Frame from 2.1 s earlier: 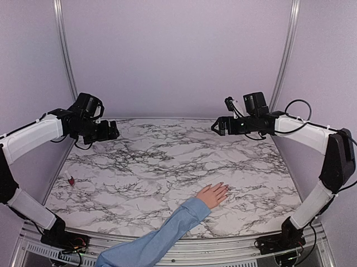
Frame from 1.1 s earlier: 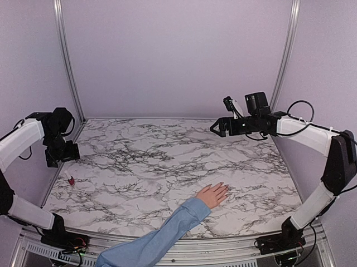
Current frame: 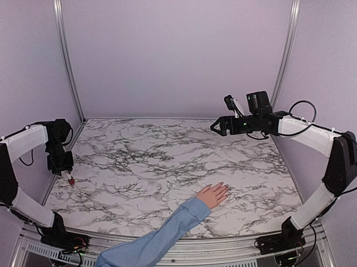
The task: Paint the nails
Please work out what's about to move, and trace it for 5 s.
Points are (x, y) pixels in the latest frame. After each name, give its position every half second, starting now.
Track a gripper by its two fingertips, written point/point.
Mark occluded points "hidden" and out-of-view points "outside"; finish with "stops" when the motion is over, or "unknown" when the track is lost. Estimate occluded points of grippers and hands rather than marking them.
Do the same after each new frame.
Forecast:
red nail polish bottle with white cap: (70, 179) (69, 179) (69, 179) (95, 165) (141, 164) (168, 174) (168, 177) (168, 180) stops
robot's left gripper: (61, 174)/(69, 172) (63, 174)/(69, 173) (65, 172)/(67, 172) (89, 153)/(91, 153) (148, 157)/(151, 158) (168, 172)/(170, 173) (169, 174)/(171, 176) (166, 176)/(172, 180) (159, 163)/(178, 174) (128, 141)/(152, 145) (104, 156)/(126, 154)
robot's right gripper: (212, 128)/(227, 126) (212, 128)/(227, 127) (212, 128)/(227, 126) (214, 125)/(229, 123) (220, 127)/(235, 125) (226, 126)/(241, 124) (225, 126)/(240, 125) (225, 128)/(239, 126) (223, 128)/(237, 126) (209, 117)/(221, 109) (179, 142)/(188, 128)

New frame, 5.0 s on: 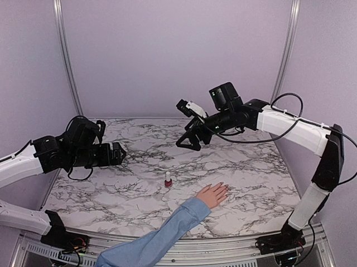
red nail polish bottle with white cap: (168, 180) (168, 180) (168, 180) (168, 180) (168, 180) (168, 179) (170, 176) (179, 159) (179, 148) (177, 146) (172, 150)
robot's left gripper: (104, 157)/(125, 154) (107, 160)/(127, 156) (109, 162)/(130, 158) (110, 162)/(130, 158) (110, 163)/(131, 159) (110, 162)/(130, 159) (108, 161)/(127, 158) (122, 157)/(138, 157) (143, 152)/(156, 162) (164, 155)/(175, 169) (167, 153)/(175, 162)
robot's right gripper: (177, 145)/(186, 130) (166, 175)/(173, 158) (169, 177)/(175, 163) (168, 176)/(173, 164) (168, 178)/(172, 170) (167, 177)/(170, 171) (168, 175)/(169, 173) (179, 157)/(180, 156) (182, 140)/(184, 139) (181, 137)/(182, 136) (176, 142)/(177, 141)

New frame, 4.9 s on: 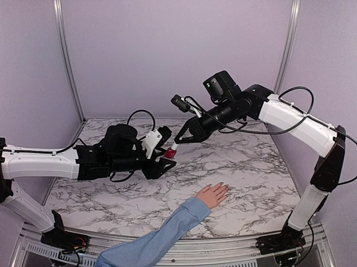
red nail polish bottle with white cap: (172, 150) (172, 149) (171, 149) (168, 139) (165, 125) (167, 116) (168, 117) (168, 115) (170, 108) (175, 105) (177, 108)
robot's left gripper: (166, 153)/(175, 164) (170, 153)/(175, 159) (172, 152)/(175, 155) (170, 140)/(173, 142) (163, 129)/(168, 130) (169, 124)/(174, 125) (170, 124)/(175, 125) (171, 122)/(175, 124) (175, 114)/(178, 117) (183, 108)/(185, 110) (178, 111)/(181, 113)
robot's right gripper: (176, 141)/(178, 140) (175, 141)/(177, 140) (175, 140)/(176, 139) (172, 123)/(178, 122) (168, 112)/(175, 113) (165, 112)/(171, 113) (167, 109)/(169, 109) (167, 107)/(169, 107) (168, 98)/(169, 97) (173, 89)/(172, 88) (168, 91)/(172, 91)

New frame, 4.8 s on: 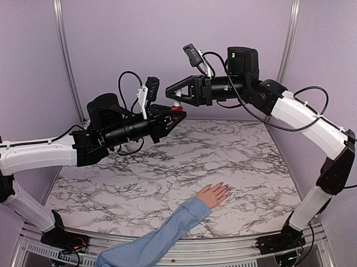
red nail polish bottle with white cap: (177, 107) (177, 110) (177, 108) (178, 108) (178, 111) (178, 114) (175, 120) (167, 131) (173, 134) (180, 137) (179, 136)
robot's left gripper: (182, 111)/(184, 114) (180, 115)/(184, 117) (179, 112)/(183, 114) (181, 112)/(185, 114) (186, 107)/(189, 109) (189, 109)/(190, 112) (179, 129)/(181, 132) (171, 136)/(173, 139) (182, 149)/(185, 151) (181, 142)/(185, 145) (181, 141)/(184, 143)
robot's right gripper: (168, 93)/(168, 92) (169, 90)/(174, 91) (169, 98)/(172, 98) (169, 96)/(171, 96) (168, 89)/(169, 88) (169, 89)/(167, 88) (181, 92)/(183, 84) (215, 94)/(231, 94) (185, 116)/(200, 119) (180, 124)/(189, 127) (181, 126)/(184, 127)

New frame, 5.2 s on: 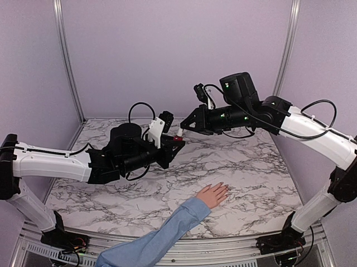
red nail polish bottle with white cap: (178, 136) (180, 136) (184, 132) (190, 126) (188, 127) (186, 130) stops
robot's left gripper: (180, 141)/(184, 144) (181, 141)/(185, 144) (187, 142)/(190, 145) (198, 133)/(199, 137) (196, 135)/(199, 140) (196, 137)/(199, 142) (194, 137)/(198, 143) (194, 137)/(197, 142) (192, 136)/(195, 139) (189, 136)/(192, 139) (188, 136)/(192, 139)
robot's right gripper: (181, 126)/(184, 127) (181, 127)/(183, 127) (184, 126)/(186, 126) (190, 114)/(191, 112) (187, 115)/(188, 114) (186, 117)/(187, 116) (186, 117)/(188, 116) (186, 118)/(188, 116) (186, 117)/(193, 112) (183, 116)/(192, 116) (178, 118)/(184, 118)

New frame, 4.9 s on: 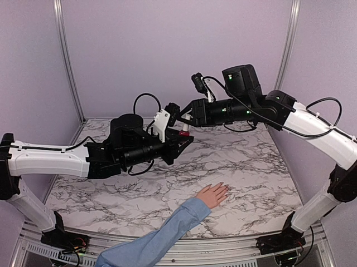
red nail polish bottle with white cap: (185, 131) (186, 130) (189, 130) (190, 130) (185, 130) (181, 131) (181, 130) (184, 128) (181, 126) (178, 124) (178, 126)
robot's left gripper: (189, 136)/(192, 139) (189, 138)/(193, 140) (198, 137)/(200, 140) (194, 135)/(196, 139) (184, 135)/(187, 138) (183, 137)/(187, 140) (185, 138)/(188, 140) (195, 136)/(197, 139) (195, 138)/(196, 142) (185, 130)/(187, 133) (183, 132)/(187, 135)
robot's right gripper: (178, 117)/(186, 118) (180, 119)/(182, 119) (183, 115)/(184, 114) (182, 109)/(186, 105) (179, 109)/(187, 110) (178, 118)/(182, 119) (180, 118)/(182, 118) (184, 111)/(185, 110) (185, 113)/(184, 107) (180, 108)/(188, 106) (181, 112)/(191, 113)

